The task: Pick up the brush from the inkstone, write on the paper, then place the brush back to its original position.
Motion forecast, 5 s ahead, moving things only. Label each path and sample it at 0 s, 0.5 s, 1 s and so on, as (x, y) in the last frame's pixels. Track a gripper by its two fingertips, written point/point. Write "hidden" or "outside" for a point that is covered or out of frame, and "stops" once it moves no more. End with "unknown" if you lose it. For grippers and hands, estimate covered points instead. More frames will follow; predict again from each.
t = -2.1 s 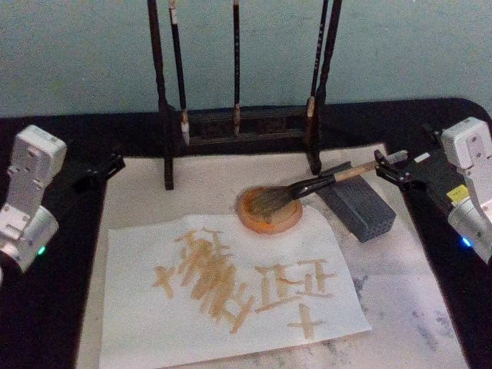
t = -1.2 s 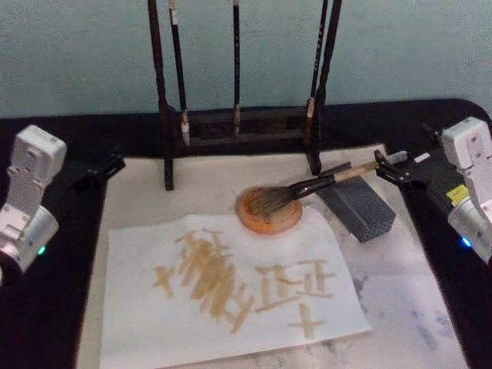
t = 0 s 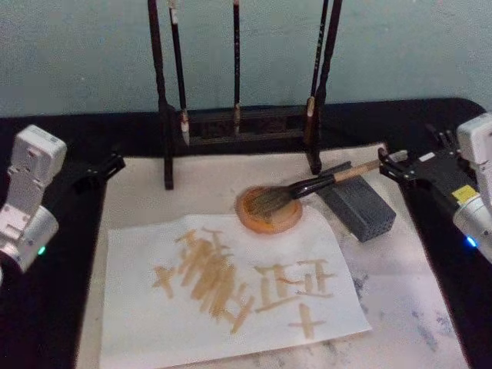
robot's right gripper: (382, 155)/(427, 133) (399, 151)/(447, 131) (398, 161)/(437, 152) (403, 166)/(434, 168) (405, 170)/(426, 182) (399, 163)/(414, 179) (393, 157)/(407, 174) (389, 154)/(402, 173) (385, 154)/(396, 173) (382, 149)/(392, 166) (382, 149)/(393, 166)

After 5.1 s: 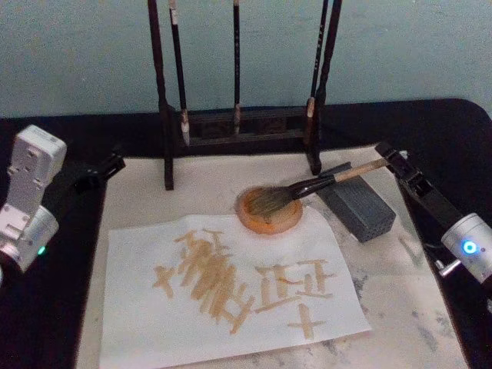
large calligraphy brush with wooden handle: (323, 182) (323, 180) (323, 179) (323, 179) (326, 176) (332, 159) (317, 160) (275, 190) (243, 215) (240, 231) (262, 232)
robot's right gripper: (382, 150)/(392, 166) (385, 153)/(390, 162) (387, 157)/(389, 161) (388, 157)/(389, 161) (390, 154)/(391, 158) (404, 137)/(405, 140) (387, 123)/(390, 124) (329, 144)/(332, 141) (278, 171)/(283, 166) (271, 186)/(276, 180) (295, 188)/(300, 182)

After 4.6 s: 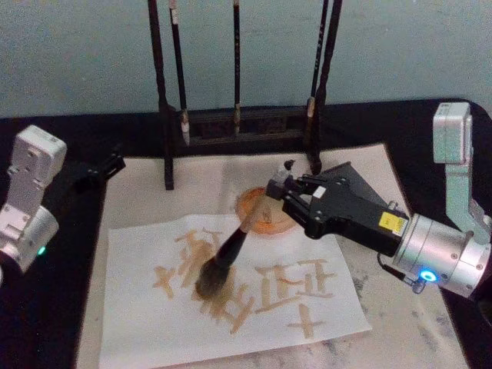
large calligraphy brush with wooden handle: (241, 234) (267, 232) (285, 218) (265, 212) (250, 226) (271, 233) (305, 229) (310, 203) (274, 208) (263, 228) (282, 231)
robot's right gripper: (273, 188)/(278, 182) (301, 188)/(306, 182) (334, 180)/(339, 174) (311, 162)/(315, 156) (287, 185)/(291, 179) (308, 192)/(313, 188) (352, 190)/(357, 186) (379, 158)/(383, 153) (321, 166)/(325, 161) (295, 192)/(299, 188) (331, 194)/(335, 189)

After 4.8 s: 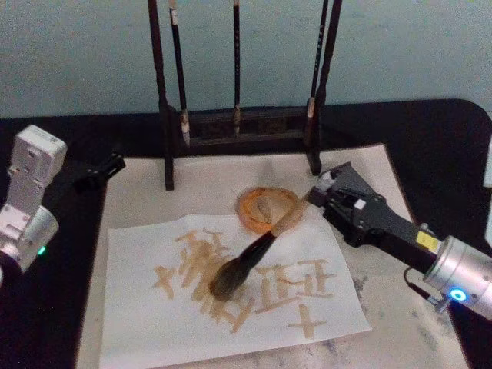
large calligraphy brush with wooden handle: (271, 236) (298, 224) (315, 215) (289, 224) (262, 233) (290, 232) (317, 228) (325, 202) (318, 167) (324, 149) (327, 155)
robot's right gripper: (316, 195)/(320, 191) (354, 189)/(358, 185) (373, 172)/(377, 168) (341, 159)/(345, 154) (309, 190)/(313, 185) (330, 191)/(334, 187) (371, 190)/(375, 186) (389, 163)/(392, 160) (385, 122)/(387, 121) (393, 113)/(395, 114) (400, 121)/(401, 123)

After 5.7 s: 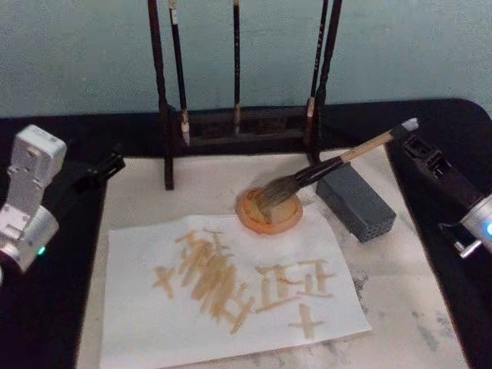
large calligraphy brush with wooden handle: (333, 165) (332, 169) (331, 174) (333, 175) (334, 176) (334, 177) (332, 173) (330, 173) (329, 176) stops
robot's right gripper: (398, 134)/(399, 137) (395, 141)/(396, 143) (395, 145)/(396, 148) (397, 146)/(398, 150) (398, 148)/(399, 151) (398, 148)/(399, 151) (396, 146)/(397, 149) (394, 144)/(394, 148) (391, 148)/(392, 152) (391, 152)/(392, 155) (389, 149)/(391, 156)

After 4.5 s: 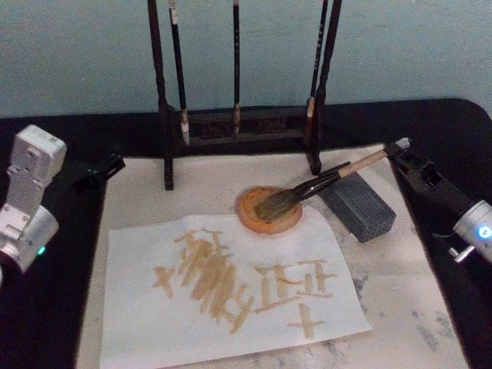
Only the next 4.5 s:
robot's right gripper: (391, 152)/(392, 155) (389, 149)/(391, 156) (390, 144)/(394, 161) (397, 143)/(407, 161) (413, 140)/(429, 154) (417, 132)/(445, 132) (376, 153)/(416, 131) (350, 179)/(390, 149) (346, 187)/(385, 158) (346, 187)/(385, 157)

